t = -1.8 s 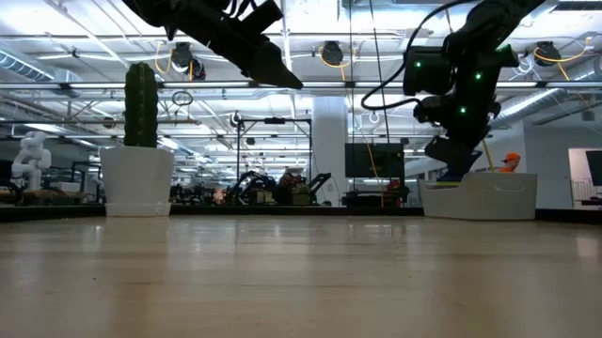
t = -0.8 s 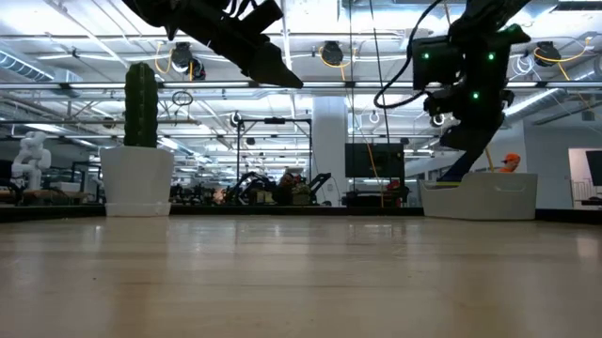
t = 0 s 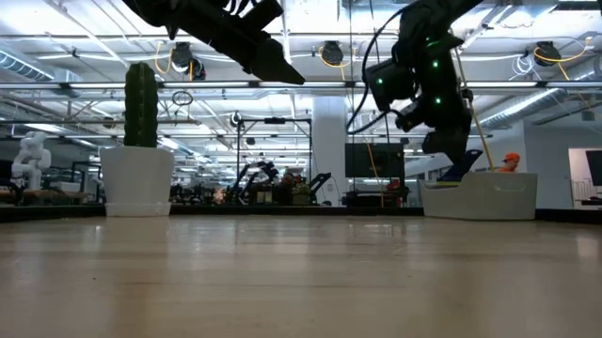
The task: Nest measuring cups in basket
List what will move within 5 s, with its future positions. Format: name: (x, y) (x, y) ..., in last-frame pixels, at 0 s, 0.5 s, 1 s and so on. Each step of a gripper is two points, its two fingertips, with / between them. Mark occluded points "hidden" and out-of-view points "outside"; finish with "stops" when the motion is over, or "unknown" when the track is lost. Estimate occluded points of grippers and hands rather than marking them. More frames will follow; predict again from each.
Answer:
robot's left gripper: (298, 77)/(303, 82) (298, 77)/(303, 82) (298, 77)/(303, 82) (298, 77)/(303, 82) (298, 76)/(304, 81) (299, 75)/(304, 80) (299, 75)/(304, 80) (298, 75)/(304, 80) (299, 75)/(305, 80) (296, 78)/(300, 82) (263, 80)/(263, 80)
robot's right gripper: (462, 162)/(465, 149) (472, 160)/(472, 148) (484, 156)/(483, 155) (477, 139)/(477, 139) (477, 139)/(477, 139) (479, 146)/(479, 145) (481, 157)/(481, 153) (497, 153)/(495, 143) (519, 152)/(516, 137) (490, 141)/(492, 131) (445, 102)/(446, 102)

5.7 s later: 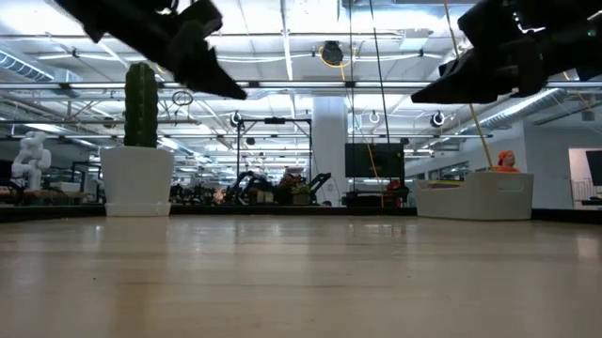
robot's left gripper: (250, 95)/(250, 95) (227, 75)/(227, 75) (214, 81)/(214, 81) (211, 76)/(210, 75) (206, 68)/(206, 68) (204, 62)/(204, 62) (204, 62)/(204, 62) (191, 74)/(191, 74) (171, 67)/(171, 67) (161, 84)/(161, 83) (155, 62)/(154, 61)
robot's right gripper: (414, 96)/(414, 96) (429, 107)/(429, 107) (442, 113)/(442, 113) (451, 96)/(451, 96) (473, 75)/(473, 75) (479, 81)/(479, 81) (480, 89)/(480, 89) stops

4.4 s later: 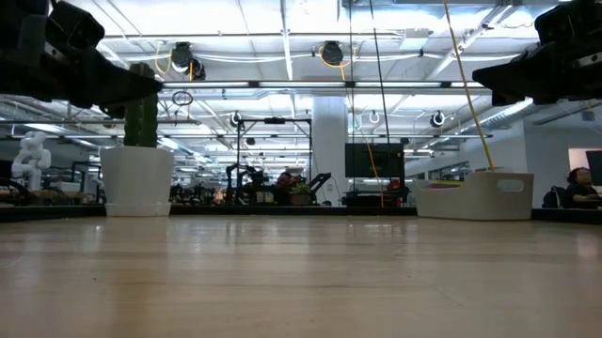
robot's left gripper: (162, 86)/(161, 85) (156, 65)/(156, 64) (145, 43)/(145, 42) (143, 78)/(143, 78) stops

